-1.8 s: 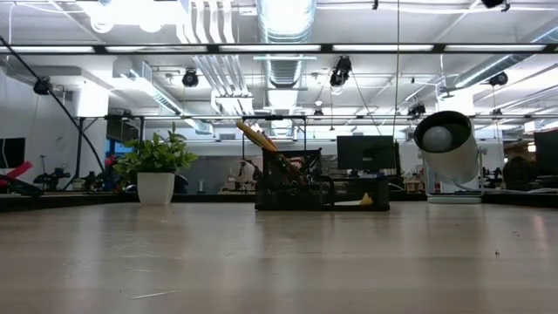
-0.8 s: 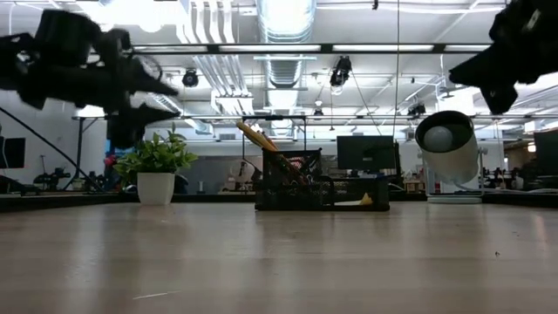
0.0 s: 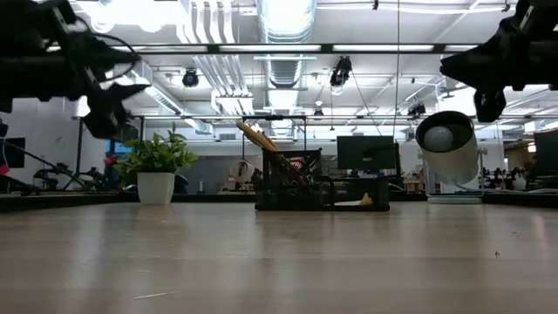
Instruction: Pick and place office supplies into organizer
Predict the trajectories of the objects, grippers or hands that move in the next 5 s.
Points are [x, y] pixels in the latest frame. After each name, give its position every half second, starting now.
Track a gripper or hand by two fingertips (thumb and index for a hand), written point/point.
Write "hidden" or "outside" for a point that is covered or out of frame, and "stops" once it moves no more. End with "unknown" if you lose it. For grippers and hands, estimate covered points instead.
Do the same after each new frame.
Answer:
robot's left gripper: [146, 86]/[139, 64] [139, 31]/[126, 7] [147, 46]/[136, 22] [146, 52]/[135, 28] [138, 55]/[127, 32] [139, 59]/[128, 36] [142, 69]/[133, 46] [139, 57]/[128, 34] [137, 44]/[125, 21] [141, 62]/[129, 54] [142, 75]/[132, 70]

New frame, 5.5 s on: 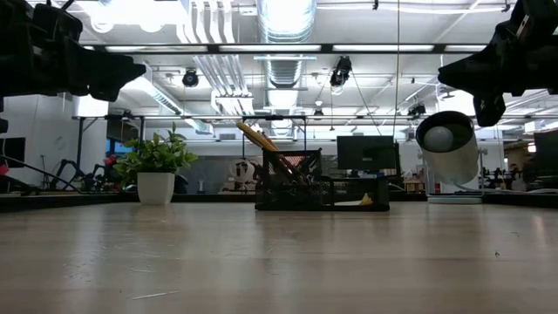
white desk lamp: [449, 157] [449, 157] [449, 157] [449, 157] [449, 157] [449, 157] [449, 157] [449, 157] [480, 89] hidden hidden
hand on the right: outside outside outside outside outside outside outside [419, 83]/[449, 94] [449, 64]/[470, 62] outside outside
robot's right gripper: [436, 75]/[435, 78] [436, 75]/[435, 78] [436, 79]/[435, 82] [455, 60]/[452, 61] [436, 91]/[434, 91] stops

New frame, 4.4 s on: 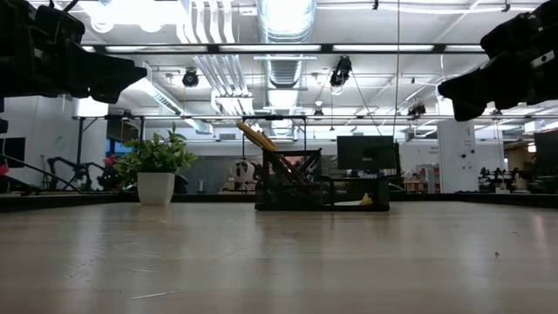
black mesh organizer: [320, 183] [320, 183] [320, 183] [320, 183] [313, 181] [305, 154] [305, 46] [316, 13] [358, 71] [396, 148] [391, 173]
plant in white pot: [156, 167] [156, 167] [156, 167] [156, 167] [156, 167] [156, 167] [156, 167] [184, 164] [244, 164] [298, 167] [298, 167]
yellow sticky note pad: [354, 201] [354, 201] [354, 201] [354, 201] [346, 199] [333, 154] [299, 171] [273, 231] stops
yellow-handled scissors: [270, 151] [270, 151] [270, 151] [270, 151] [264, 149] [236, 159] [172, 202] [151, 209] stops
gray and orange pen: [284, 163] [284, 163] [284, 163] [284, 163] [279, 162] [262, 161] [226, 195] [204, 211] [199, 210] stops
orange pencil: [285, 159] [285, 159] [285, 159] [285, 159] [280, 157] [255, 158] [123, 221] hidden hidden hidden hidden
hand on the left: outside outside outside outside outside outside [142, 12]/[138, 48] [160, 115]/[180, 108] [229, 163]/[268, 133] [307, 124]/[352, 97] [316, 72]/[363, 38]
hand on the right: outside outside outside outside outside [359, 148]/[335, 114] outside outside outside [431, 154]/[413, 120] outside

